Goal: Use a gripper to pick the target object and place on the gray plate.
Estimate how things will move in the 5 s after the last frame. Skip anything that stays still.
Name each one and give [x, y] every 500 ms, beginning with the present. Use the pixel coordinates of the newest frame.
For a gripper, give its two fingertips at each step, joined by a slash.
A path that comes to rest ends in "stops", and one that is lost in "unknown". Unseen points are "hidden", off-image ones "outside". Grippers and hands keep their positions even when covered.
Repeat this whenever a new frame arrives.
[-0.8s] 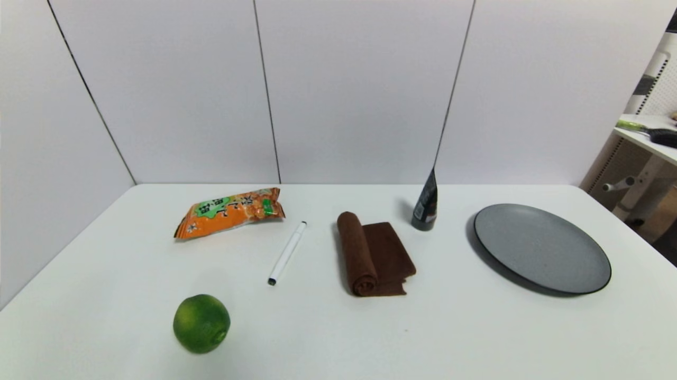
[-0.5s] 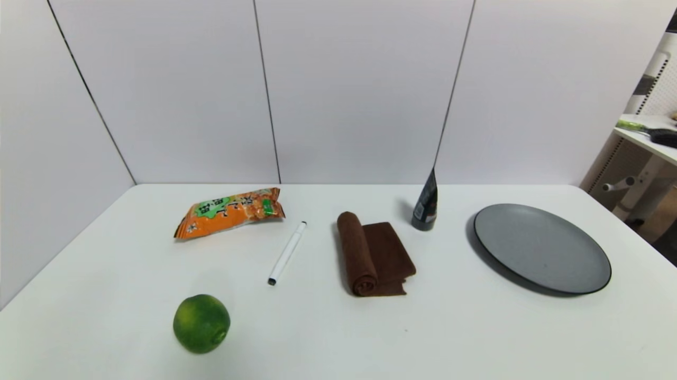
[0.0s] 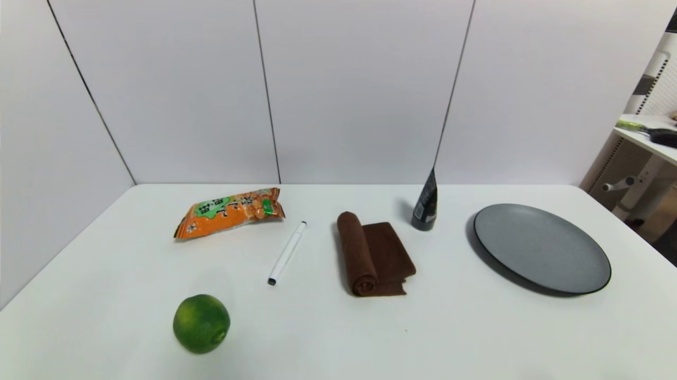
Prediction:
rolled brown towel: [372, 255] [372, 255] [372, 255] [372, 255] [372, 255] [372, 255] [374, 255] [387, 250] [415, 216] [484, 164] [577, 152]
robot's right gripper: outside outside [500, 105]/[554, 90] [342, 178]/[391, 156] [329, 230]/[372, 207] [341, 243]/[382, 221] [351, 252]/[384, 233] [373, 252]/[380, 247] [392, 210]/[400, 208] [486, 134]/[496, 133] [574, 138]/[585, 137]

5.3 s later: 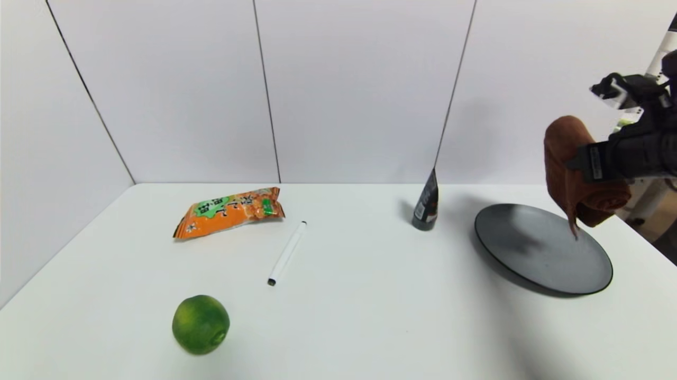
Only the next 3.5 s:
rolled brown towel: [582, 174] [554, 200] [532, 222] [527, 227] stops
robot's right gripper: [573, 163]/[582, 161] [540, 191]/[548, 188] [526, 199]/[553, 191] [543, 179]/[588, 167] [619, 178]/outside [676, 366]/outside outside outside

